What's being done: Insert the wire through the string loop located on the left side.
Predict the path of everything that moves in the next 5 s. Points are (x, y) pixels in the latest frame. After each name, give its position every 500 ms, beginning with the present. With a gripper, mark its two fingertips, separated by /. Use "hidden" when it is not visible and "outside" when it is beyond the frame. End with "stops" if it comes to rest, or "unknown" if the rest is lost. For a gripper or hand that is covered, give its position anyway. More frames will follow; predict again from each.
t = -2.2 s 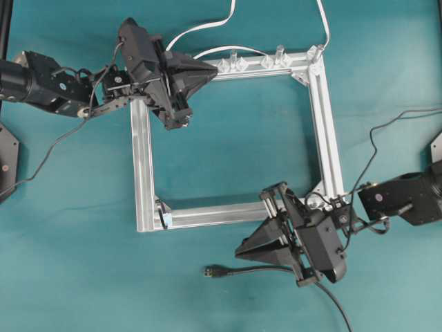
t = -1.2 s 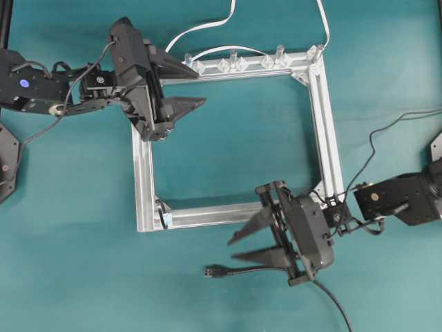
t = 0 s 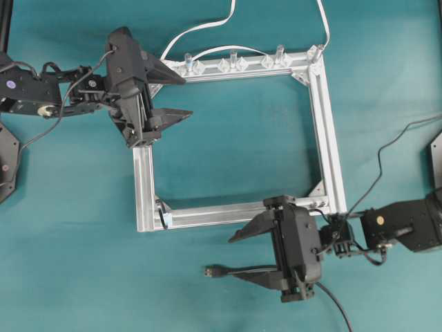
black USB cable: (282, 270) (282, 270) (282, 270) (282, 270) (282, 270) (282, 269) (282, 269) (283, 268) (285, 267) (287, 266) (289, 259)
robot's left gripper: (183, 77)/(192, 117) (184, 78)/(192, 119) (182, 83)/(189, 125) (181, 88)/(187, 130) (180, 91)/(186, 133) (180, 92)/(186, 133) (178, 91)/(184, 133) (177, 91)/(184, 133) (177, 92)/(183, 133) (178, 94)/(184, 136) (179, 100)/(184, 142)
robot's right gripper: (238, 283)/(232, 242) (230, 291)/(229, 250) (233, 288)/(232, 248) (239, 290)/(238, 251) (240, 289)/(238, 251) (237, 291)/(236, 257) (240, 277)/(240, 269) (240, 277)/(240, 269) (241, 278)/(241, 270) (236, 273)/(235, 264) (234, 260)/(233, 252)

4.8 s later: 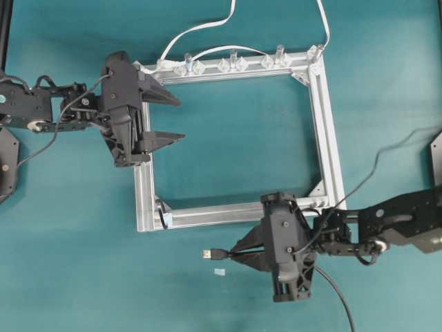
black USB cable: (288, 260) (290, 257) (294, 243) (300, 231) (300, 223) (300, 222) (300, 222) (300, 222) (299, 222) (291, 222) (275, 223)
robot's left gripper: (179, 98)/(184, 140) (180, 101)/(184, 143) (180, 102)/(184, 145) (179, 104)/(183, 146) (178, 105)/(182, 147) (178, 105)/(181, 147) (178, 105)/(181, 148) (178, 106)/(181, 148) (178, 108)/(181, 150) (167, 115)/(169, 157) (134, 137)/(131, 180)
robot's right gripper: (233, 262)/(233, 254) (235, 261)/(234, 252) (229, 240)/(229, 231) (233, 227)/(232, 219) (233, 218)/(232, 210) (232, 217)/(231, 209) (232, 217)/(231, 209) (232, 217)/(231, 209) (232, 217)/(231, 209) (223, 220)/(223, 212) (200, 226)/(200, 218)

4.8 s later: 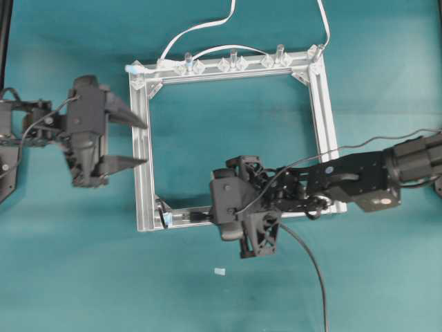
black USB cable: (280, 224) (267, 222) (255, 220) (249, 221) stops
robot's left gripper: (146, 123)/(146, 166) (128, 151)/(122, 194) (124, 161)/(116, 204) (122, 162)/(114, 205) (122, 162)/(114, 205) (121, 183)/(109, 226) (123, 192)/(112, 234) (124, 192)/(113, 234) (151, 199)/(141, 241) (157, 197)/(149, 239) (159, 203)/(155, 225)
robot's right gripper: (209, 224)/(209, 216) (191, 225)/(190, 218) (177, 218)/(177, 210) (169, 219)/(169, 211) stops

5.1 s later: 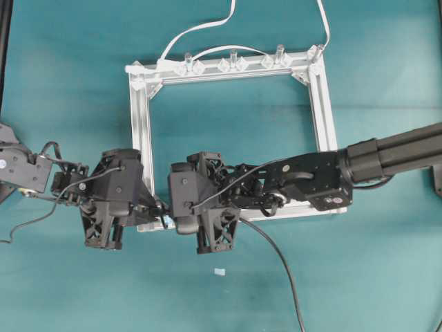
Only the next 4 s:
black USB cable: (247, 221) (247, 221) (247, 222) (245, 225) (239, 232) (235, 254) (234, 259) (232, 261) (231, 262)
robot's left gripper: (157, 207)/(154, 220) (156, 207)/(154, 221) (156, 207)/(154, 221) (153, 207)/(152, 221) (126, 202)/(125, 215) (90, 203)/(88, 216) (83, 201)/(80, 215) (81, 201)/(79, 215) unknown
robot's right gripper: (168, 219)/(168, 211) (167, 219)/(167, 211) (171, 221)/(171, 213) (172, 241)/(171, 197) stops

